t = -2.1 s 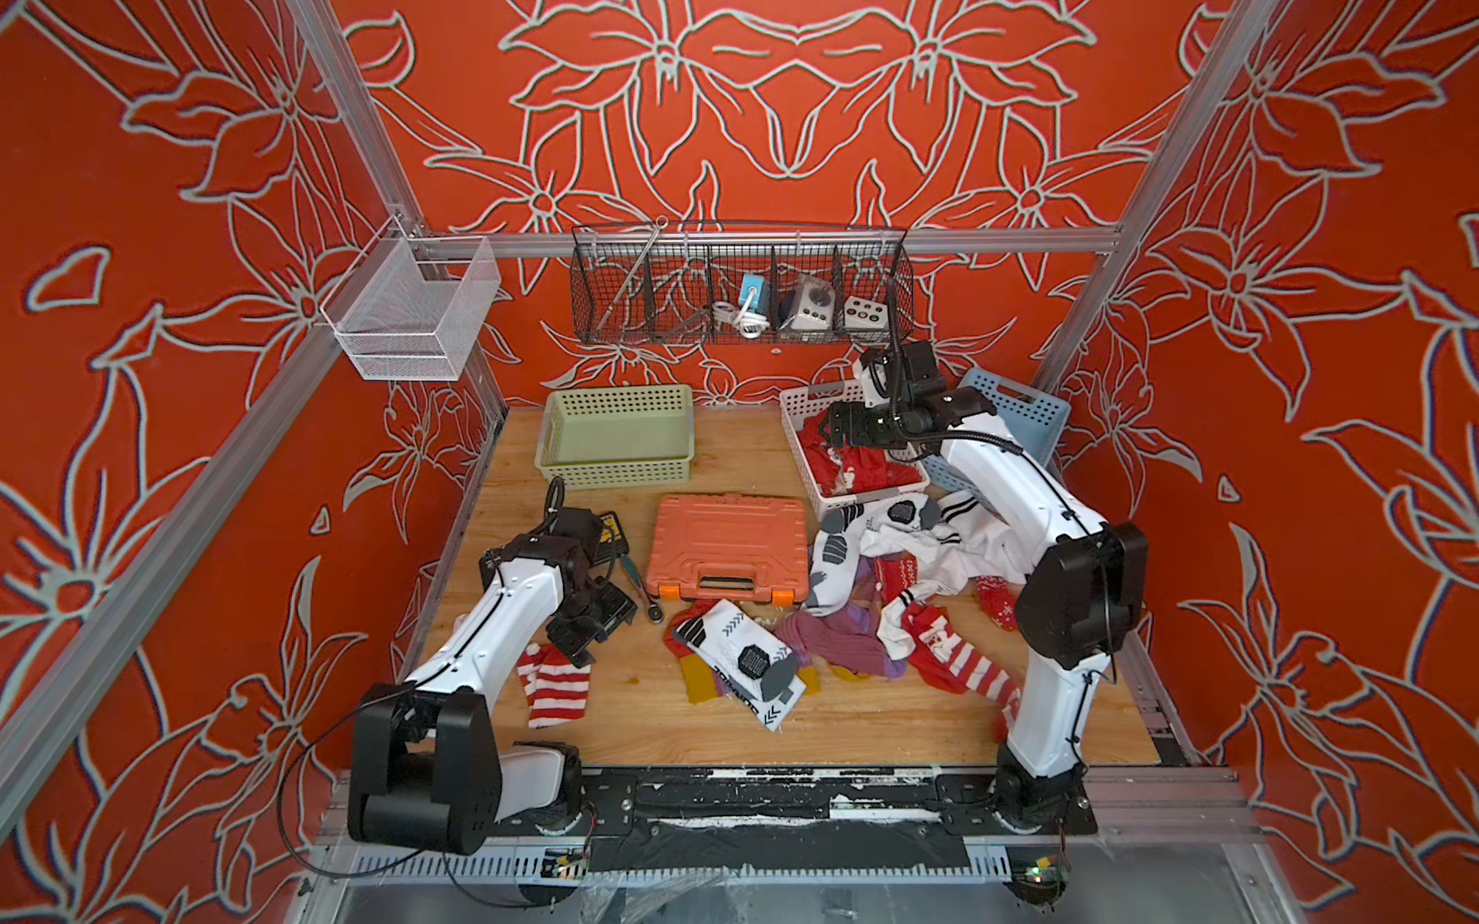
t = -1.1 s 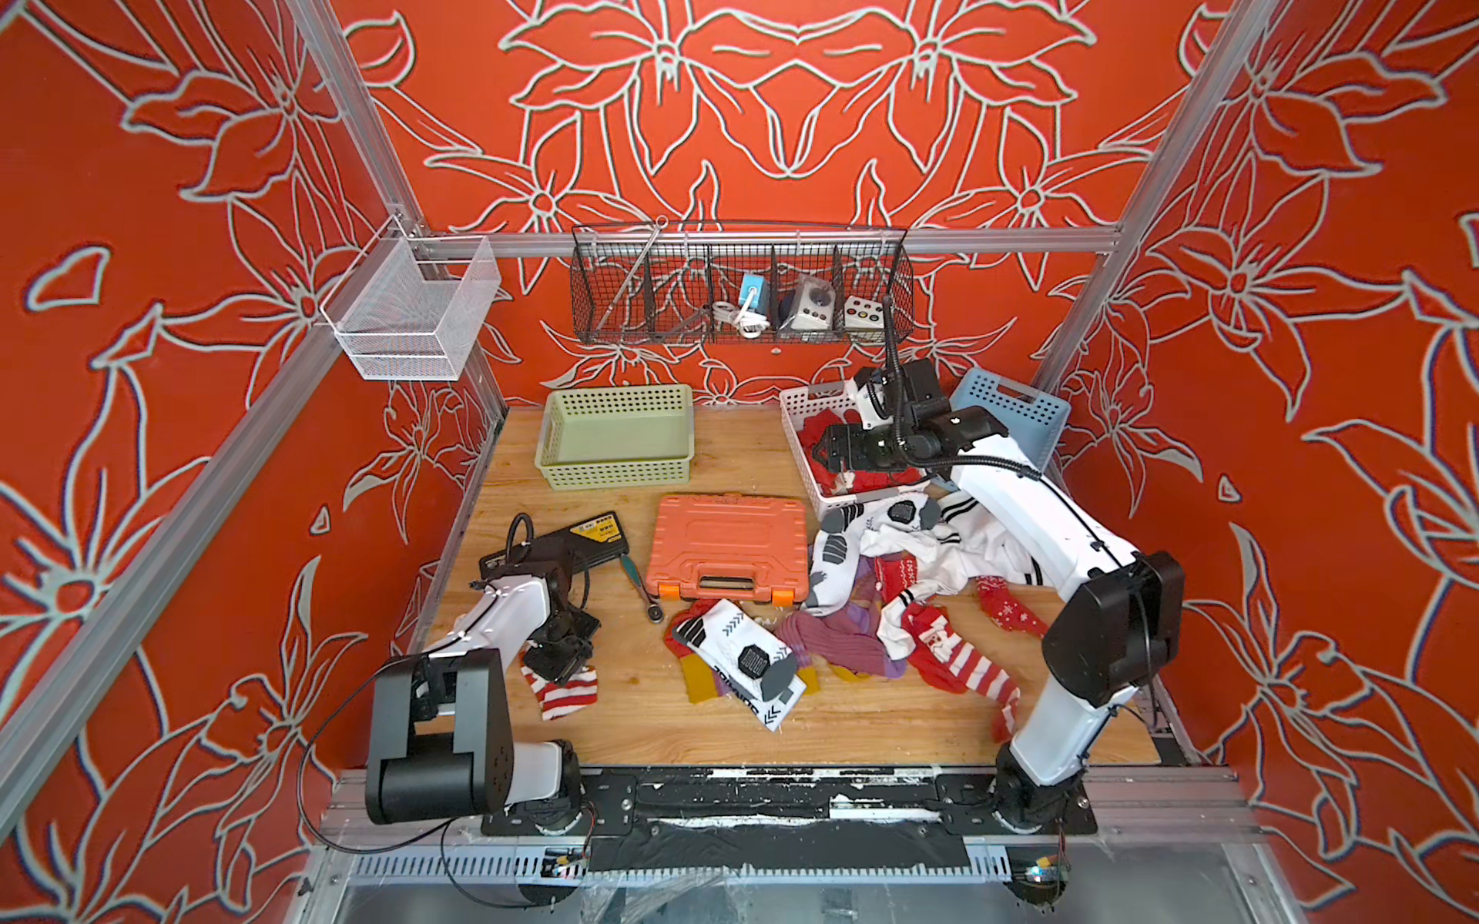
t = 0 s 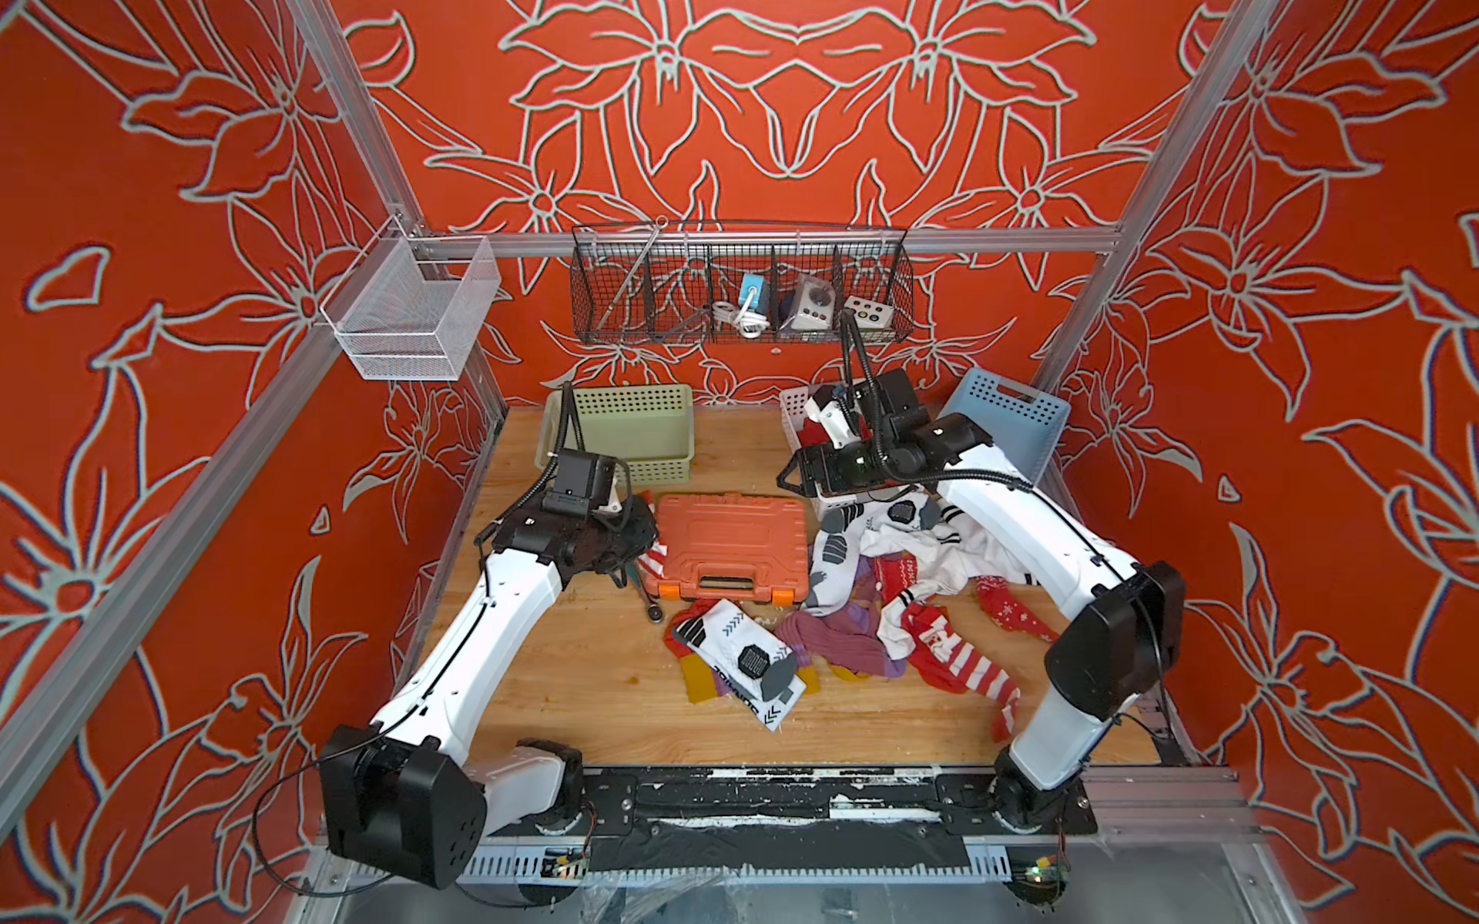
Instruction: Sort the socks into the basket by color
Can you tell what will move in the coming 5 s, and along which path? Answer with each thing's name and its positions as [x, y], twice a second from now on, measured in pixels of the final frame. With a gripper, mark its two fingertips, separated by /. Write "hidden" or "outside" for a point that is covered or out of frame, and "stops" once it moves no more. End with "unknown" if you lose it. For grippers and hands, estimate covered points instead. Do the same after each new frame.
red and white striped sock: [649, 552] [710, 512] [751, 492] [761, 504] [761, 530] [767, 525] [764, 513] [764, 493] [784, 473] [807, 452] [837, 435]
left gripper: [645, 534]/[652, 527] [710, 506]/[712, 498] [751, 489]/[751, 480] [756, 488]/[756, 479] [759, 488]/[759, 479] [761, 489]/[761, 480] [764, 481]/[764, 472] [766, 458]/[767, 447] [762, 459]/[766, 441] [752, 464]/[758, 442] [724, 486]/[729, 468]
right gripper: [781, 471]/[779, 487] [762, 468]/[761, 483] [752, 467]/[752, 480] [753, 467]/[755, 479] [754, 467]/[756, 478] [758, 465]/[760, 477] [771, 467]/[771, 481] [779, 490]/[781, 506] [790, 459]/[793, 471] [807, 426]/[810, 436] [838, 400]/[841, 409]

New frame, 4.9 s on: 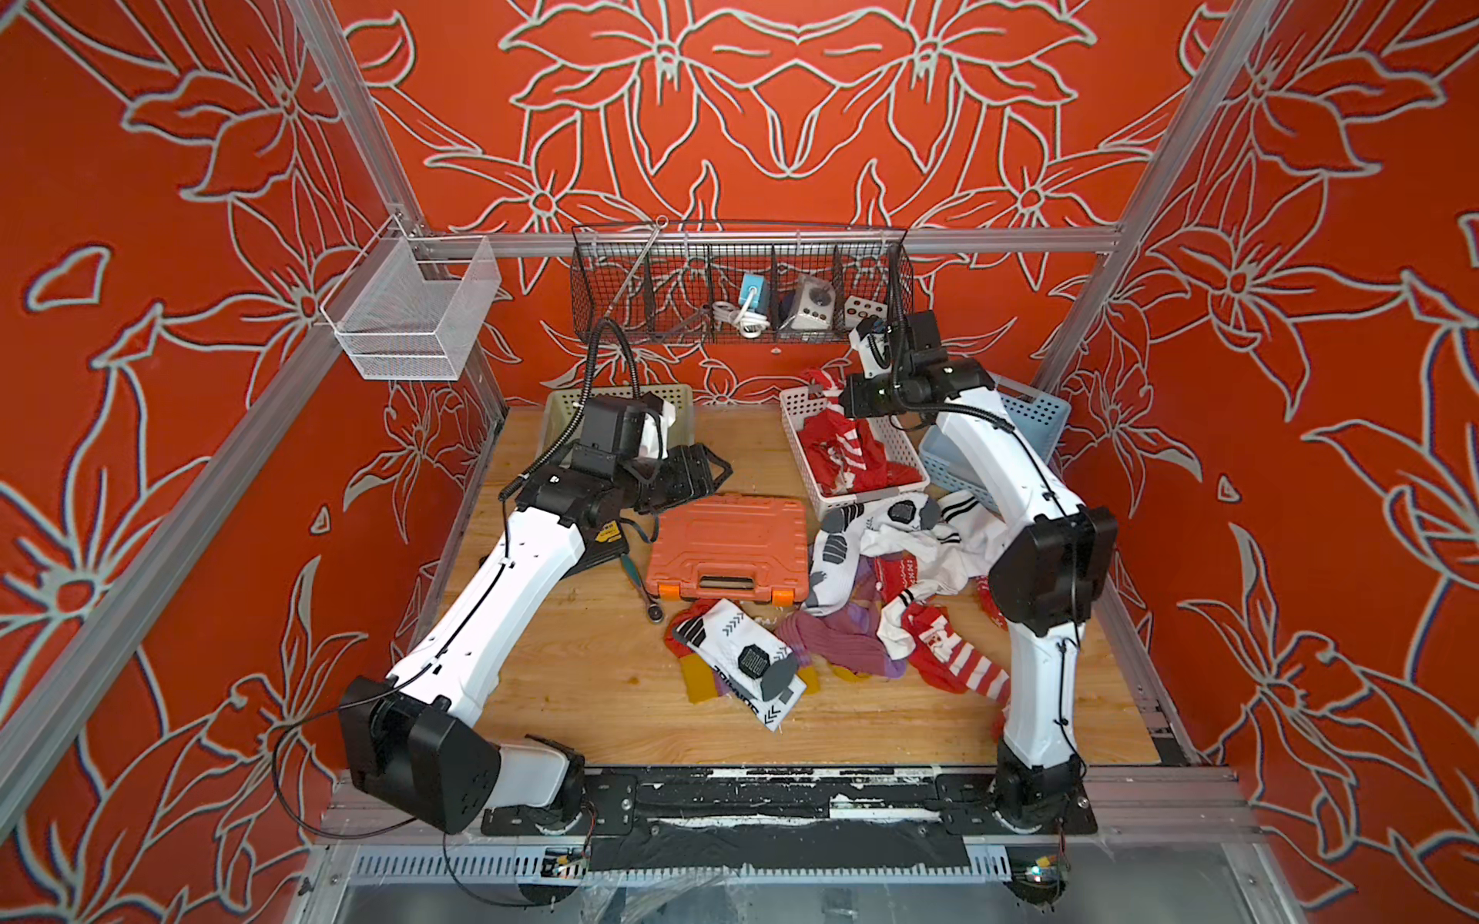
red and white striped sock: [837, 430] [841, 455] [833, 460] [824, 458] stops
white sock with grey patches: [746, 661] [746, 661] [746, 661] [746, 661] [746, 661] [746, 661] [746, 661] [746, 661] [748, 661] [747, 662] [745, 624]
left gripper: [726, 483]/[730, 464] [719, 497]/[726, 480] [714, 515]/[721, 499] [709, 547]/[717, 531] [703, 579]/[716, 563] [696, 604]/[716, 589] [689, 630]/[716, 616] [685, 643]/[715, 630] [691, 640]/[709, 632] [696, 632]/[705, 625] [712, 591]/[717, 581]
right gripper: [839, 395]/[841, 404] [834, 418]/[839, 430] [829, 421]/[836, 441] [834, 420]/[840, 444] [844, 427]/[849, 451] [851, 442]/[857, 464] [859, 456]/[866, 478] [862, 462]/[869, 483] [861, 462]/[867, 483] [856, 466]/[862, 486] [824, 486]/[829, 504]

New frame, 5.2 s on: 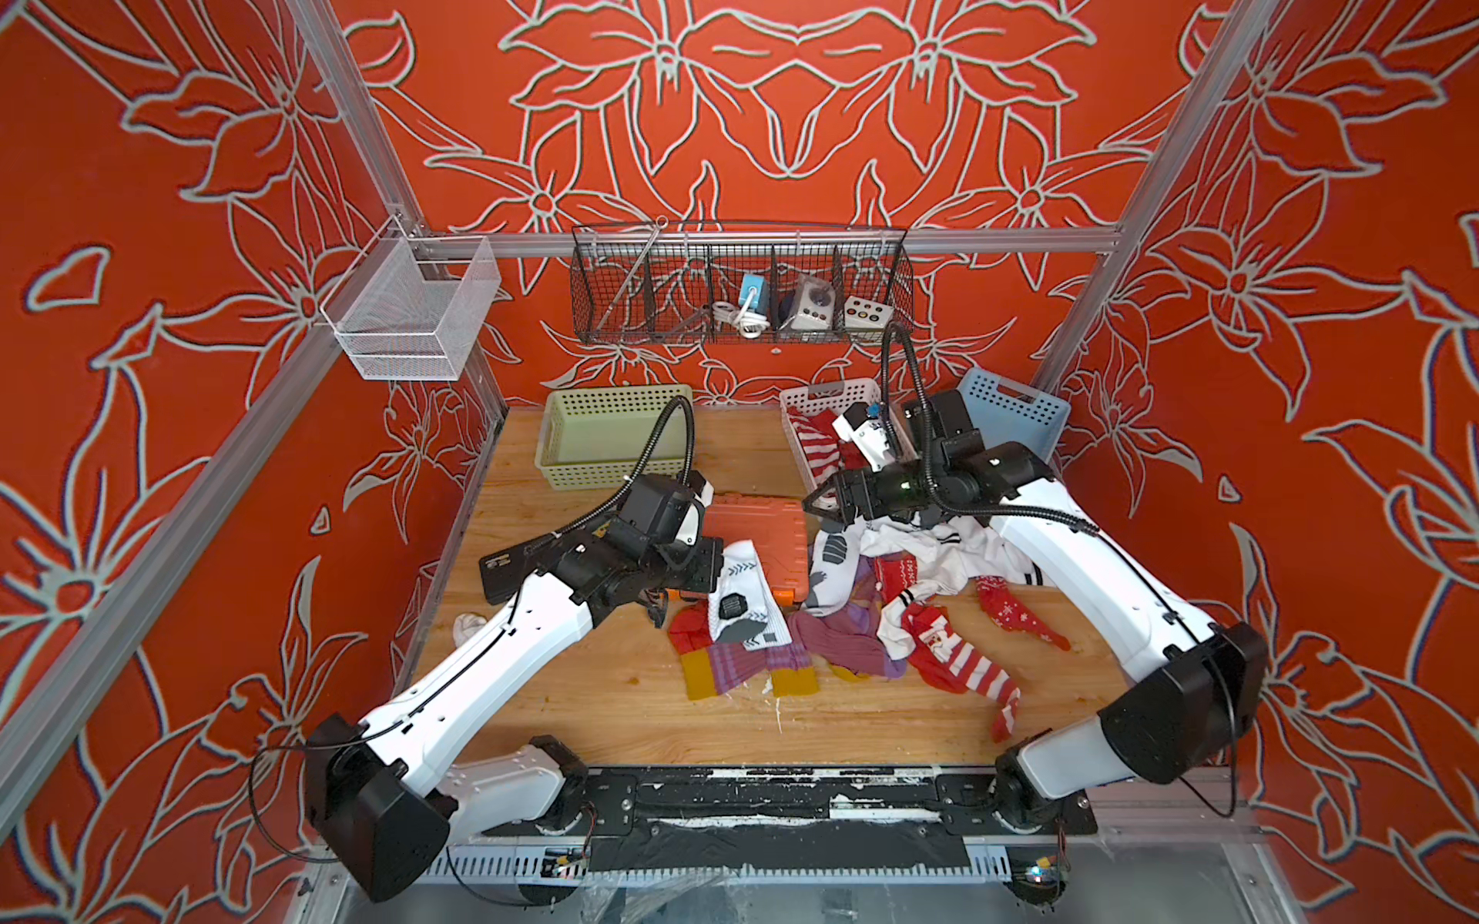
white sock with grey patches: [744, 598] [756, 547] [778, 520] [795, 501] [887, 411] [945, 376] [966, 386] [966, 418] [970, 439] stops
left gripper: [723, 566]/[726, 554] [737, 527]/[737, 517] [756, 504]/[757, 490] [772, 497]/[774, 476] [739, 492]/[746, 471] [725, 484]/[732, 468] [712, 485]/[716, 469] [722, 491]/[728, 476] [738, 494]/[744, 479] [763, 492]/[767, 476] [787, 502]/[794, 488]
right gripper: [804, 497]/[809, 515] [781, 497]/[786, 515] [779, 494]/[784, 509] [795, 483]/[797, 492] [894, 395]/[897, 404] [950, 361]/[953, 371] [964, 370]/[966, 379] [962, 391]/[967, 402] [961, 398]/[968, 412] [959, 381]/[968, 402] [907, 419]/[912, 439]

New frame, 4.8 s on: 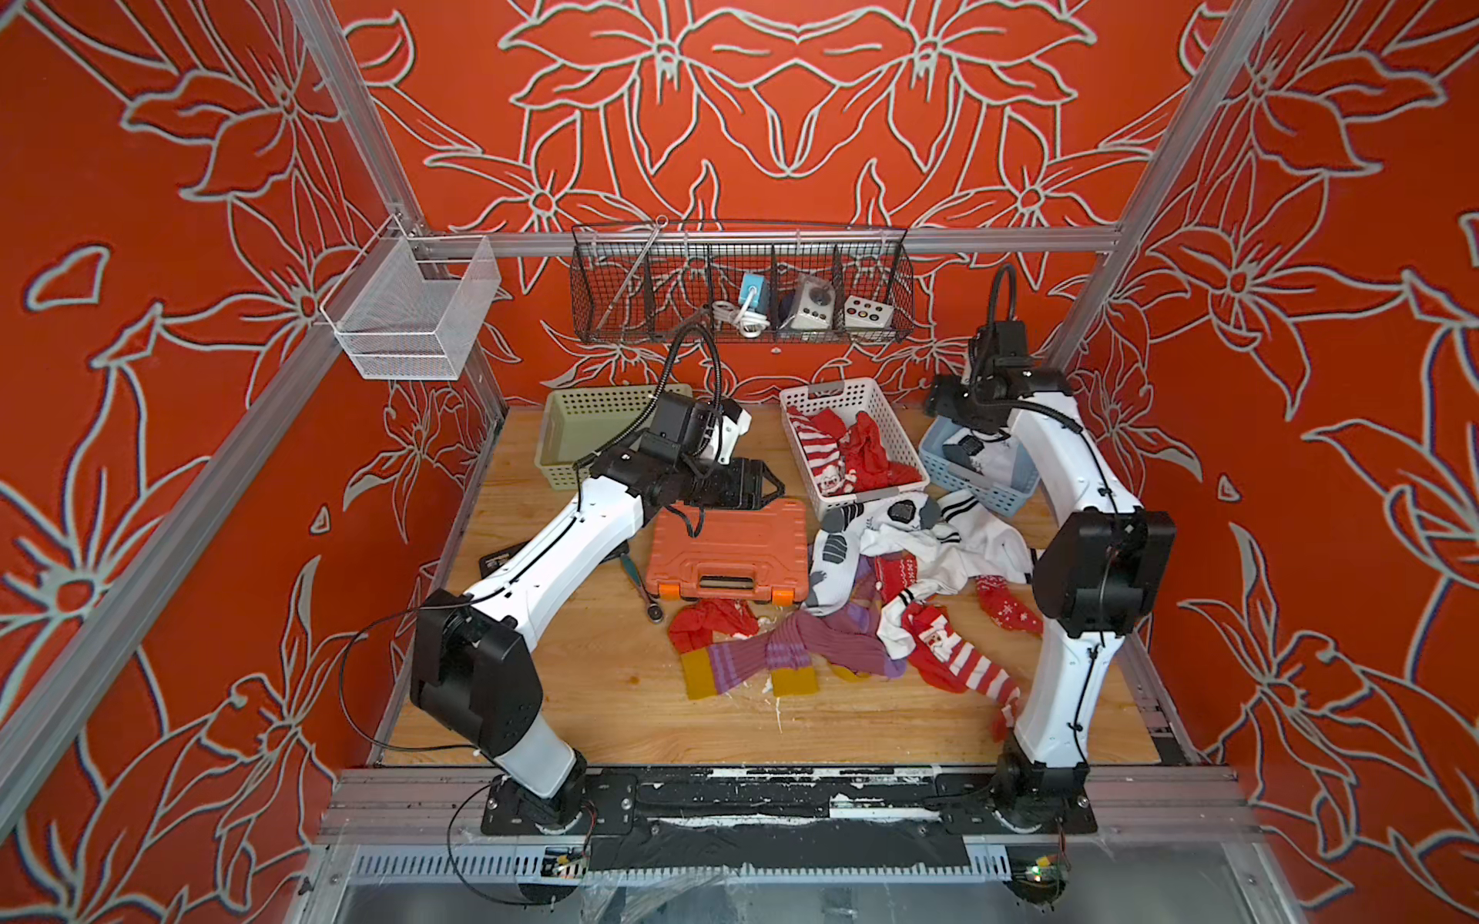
white sock with grey patches: [841, 550] [841, 550] [841, 550] [841, 550] [841, 550] [841, 554] [823, 510] [825, 493] [810, 493] [818, 466] [822, 458]
left gripper: [779, 497]/[783, 483] [800, 511]/[809, 497] [832, 529]/[843, 513] [833, 529]/[846, 514] [835, 527]/[848, 513] [840, 515]/[848, 505] [834, 461]/[837, 452] [826, 435]/[829, 426] [813, 416]/[813, 407] [813, 396]/[813, 387] [813, 384]/[813, 375]
right gripper: [927, 393]/[931, 413] [878, 460]/[883, 478] [871, 474]/[876, 494] [875, 472]/[881, 493] [878, 471]/[884, 491] [876, 467]/[881, 488] [850, 450]/[855, 469] [834, 409]/[839, 427] [829, 408]/[833, 431] [847, 404]/[850, 427] [850, 388]/[855, 408]

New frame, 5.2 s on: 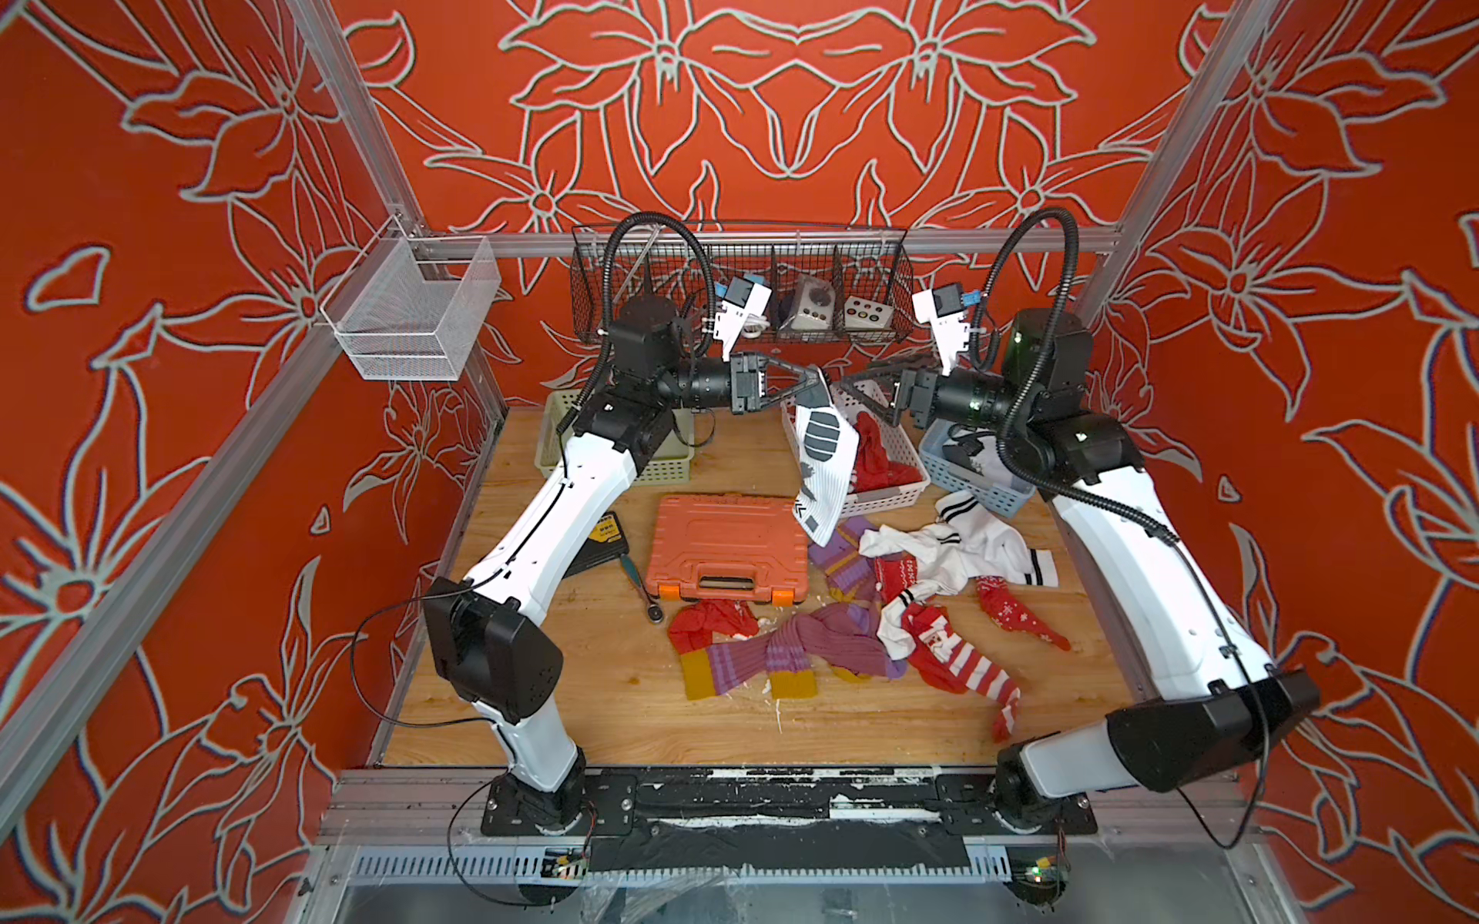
white sock with grey patches: [823, 460] [825, 460] [814, 430] [863, 406] [950, 393] [988, 427] [989, 441] [986, 441] [981, 433] [980, 445] [981, 451]
left gripper: [813, 381]/[813, 372] [816, 377]/[816, 367] [813, 376]/[813, 364] [794, 389]/[797, 369] [759, 432]/[764, 416] [748, 483]/[754, 467] [768, 490]/[774, 475] [784, 490]/[791, 477] [796, 488]/[803, 474] stops
right gripper: [846, 379]/[853, 397] [802, 400]/[811, 423] [806, 399]/[808, 408] [858, 372]/[860, 382] [943, 359]/[946, 370] [979, 387]/[986, 396] [971, 412]/[983, 425] [966, 409]/[981, 426] [966, 395]/[980, 413] [942, 411]/[958, 429] [950, 420]/[966, 438]

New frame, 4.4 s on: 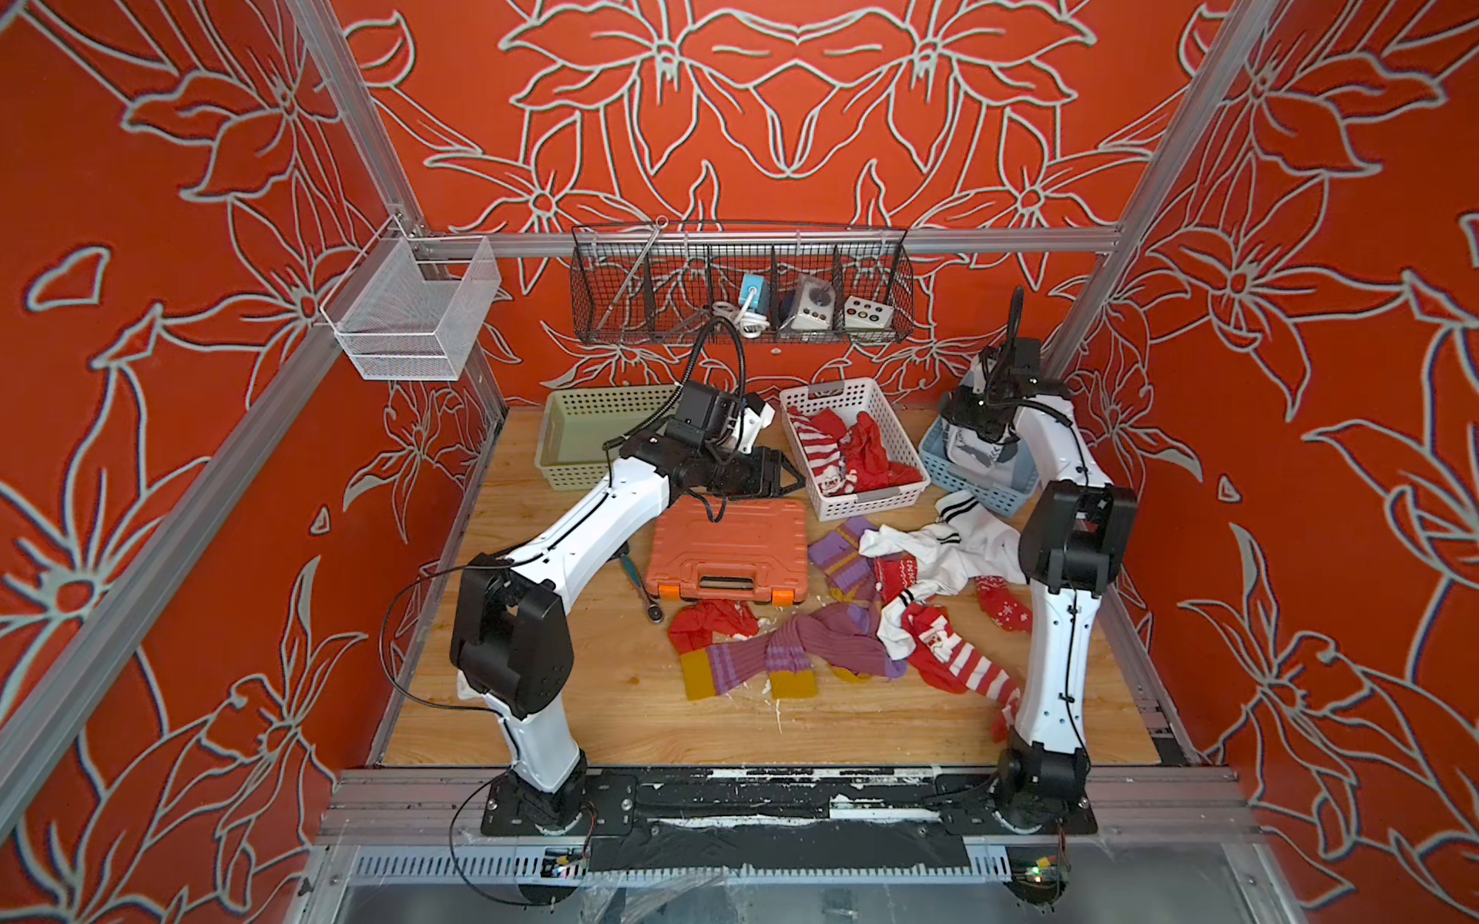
white sock with black stripes: [980, 527] [980, 527] [980, 527] [980, 527] [980, 527] [980, 527] [978, 529] [972, 523] [982, 473] [990, 440] [993, 437]
right gripper: [940, 409]/[957, 427] [948, 418]/[964, 436] [954, 424]/[971, 442] [966, 413]/[980, 432] [973, 459]/[989, 475] [973, 499]/[991, 515] [967, 511]/[978, 521] [966, 492]/[973, 502] [976, 436]/[983, 445] [981, 397]/[988, 407] [984, 400]/[993, 411]

